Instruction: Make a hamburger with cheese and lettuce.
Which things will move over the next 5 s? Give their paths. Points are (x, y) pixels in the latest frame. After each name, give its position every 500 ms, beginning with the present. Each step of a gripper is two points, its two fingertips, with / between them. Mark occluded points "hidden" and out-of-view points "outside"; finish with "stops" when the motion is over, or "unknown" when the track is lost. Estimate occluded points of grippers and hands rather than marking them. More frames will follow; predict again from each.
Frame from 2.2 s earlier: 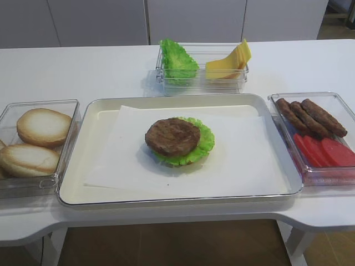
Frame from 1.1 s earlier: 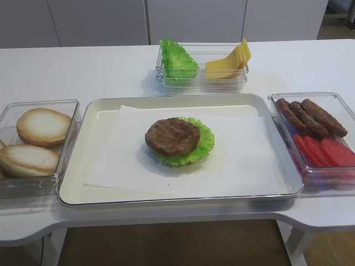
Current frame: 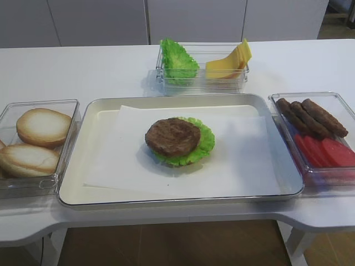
yellow cheese slice: (240, 59) (240, 59) (240, 59) (240, 59) (240, 59) (239, 59) (240, 56) (245, 43) (253, 17) (265, 6) (242, 34)
robot's right gripper: outside (269, 18)/(284, 23) (250, 41)/(261, 47) (246, 42)/(257, 48) (245, 47)/(253, 51) (245, 51)/(247, 52) (244, 50)/(244, 50) (248, 36)/(248, 36) outside outside (249, 7)/(249, 7)

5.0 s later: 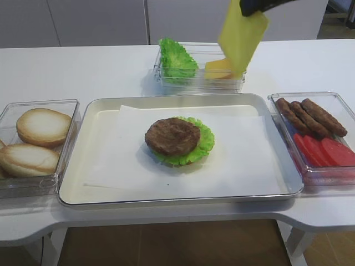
yellow cheese slice: (242, 34) (208, 94) (179, 93) (162, 106) (161, 115) (162, 116) (164, 120) (160, 125) (157, 122) (157, 116) (160, 120)
robot's right gripper: (249, 7)/(249, 7) (211, 74)/(211, 74) (171, 69)/(171, 69) (162, 89)/(162, 89) (163, 98)/(163, 98) (162, 99)/(162, 99) (165, 102)/(165, 102) (168, 112)/(168, 112) (163, 107)/(163, 107) (159, 99)/(159, 99) (163, 105)/(163, 105)

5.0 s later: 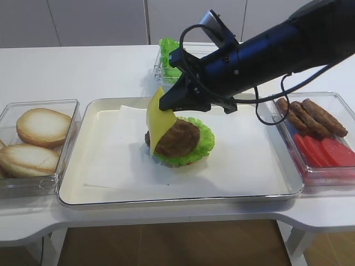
yellow cheese slice: (160, 120) (162, 128) (167, 131) (171, 132) (175, 132) (176, 134) (177, 135) stops
robot's right gripper: (163, 105)/(163, 105) (171, 115)/(171, 115) (175, 112)/(175, 112) (184, 117)/(184, 117) (189, 119)/(189, 119) (189, 121)/(190, 121) (187, 123)/(190, 124) (180, 123)/(195, 128) (183, 116)/(206, 122) (219, 123)/(244, 125) (287, 119)/(312, 119)

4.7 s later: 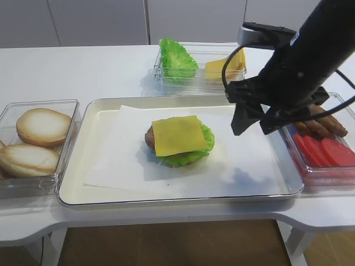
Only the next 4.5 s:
robot's right gripper: (238, 129)/(262, 128) (330, 106)/outside outside outside stops

